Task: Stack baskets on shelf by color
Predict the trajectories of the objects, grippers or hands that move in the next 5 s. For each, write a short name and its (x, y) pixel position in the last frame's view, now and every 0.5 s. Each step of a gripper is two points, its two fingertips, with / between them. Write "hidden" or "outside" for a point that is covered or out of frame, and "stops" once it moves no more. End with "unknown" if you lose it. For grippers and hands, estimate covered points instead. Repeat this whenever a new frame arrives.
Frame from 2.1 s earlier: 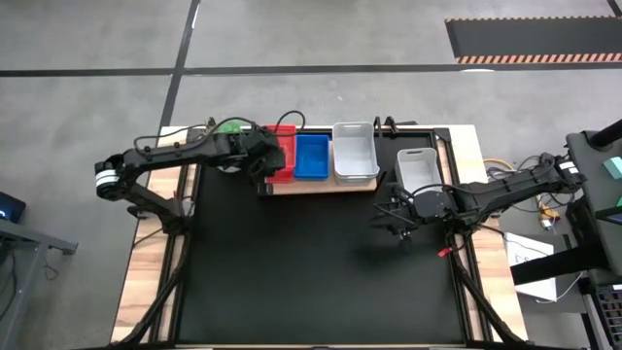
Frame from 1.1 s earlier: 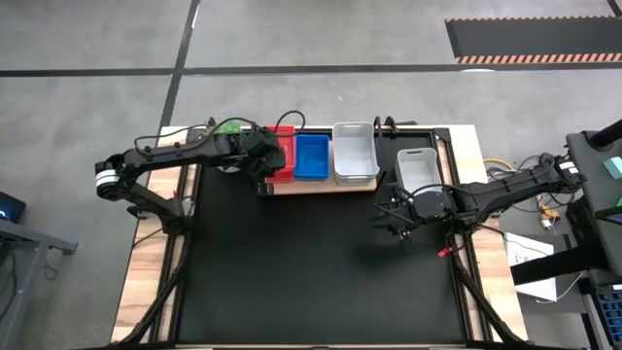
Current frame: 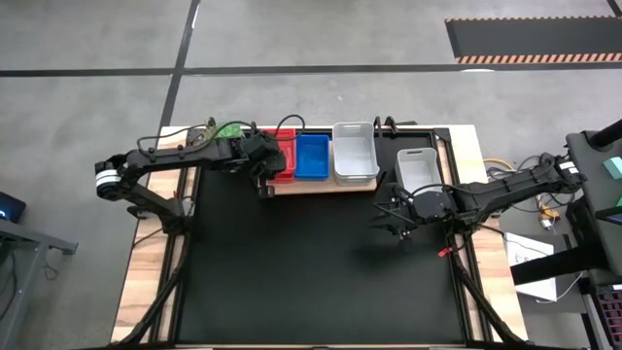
left gripper: (278, 172)/(278, 177) (278, 172)/(278, 177) (290, 178)/(287, 186) (302, 184)/(295, 196) (311, 187)/(304, 201) (316, 187)/(312, 199) (320, 187)/(319, 198) stops
right gripper: (369, 220)/(369, 227) (369, 220)/(370, 227) (370, 211)/(370, 224) (372, 203)/(370, 221) (379, 198)/(376, 218) (398, 198)/(389, 216) (414, 197)/(400, 213) (420, 194)/(404, 205) (421, 196)/(406, 203) (416, 200)/(412, 202) (416, 188)/(412, 190)

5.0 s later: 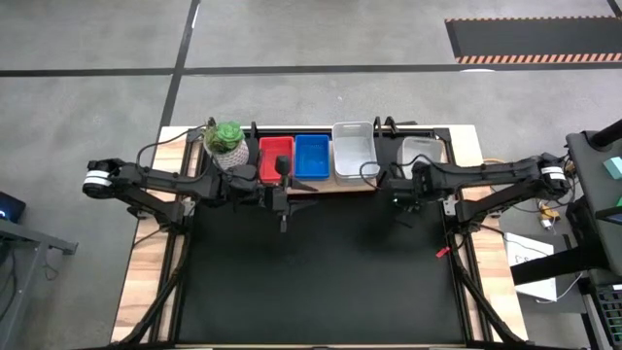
white plastic basket: (420, 164) (421, 134) (401, 122) (376, 129) (370, 137) (363, 144) (358, 148) stops
left gripper: (319, 190)/(318, 202) (318, 188)/(317, 201) (315, 182)/(316, 194) (310, 174)/(312, 186) (307, 174)/(309, 186) (303, 174)/(305, 186) (302, 174)/(304, 186) (301, 174)/(303, 186) (293, 177)/(296, 189) (270, 181)/(272, 189) (248, 185)/(248, 190)
right gripper: (416, 188)/(412, 190) (416, 158)/(412, 160) (399, 146)/(395, 148) (377, 152)/(374, 154) (371, 158)/(367, 161) (365, 164)/(361, 167) (360, 167)/(356, 170) (360, 166)/(353, 171) (368, 163)/(350, 171) (369, 173)/(358, 180) (370, 183)/(365, 188)

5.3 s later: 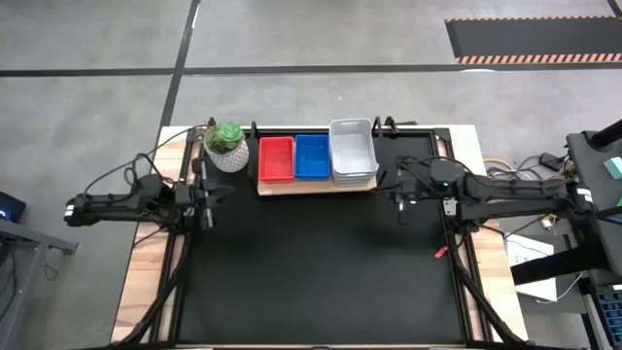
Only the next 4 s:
left gripper: (234, 188)/(234, 191) (237, 193)/(237, 194) (215, 183)/(215, 185) stops
right gripper: (370, 189)/(370, 193) (398, 193)/(398, 195) (418, 187)/(418, 190) stops

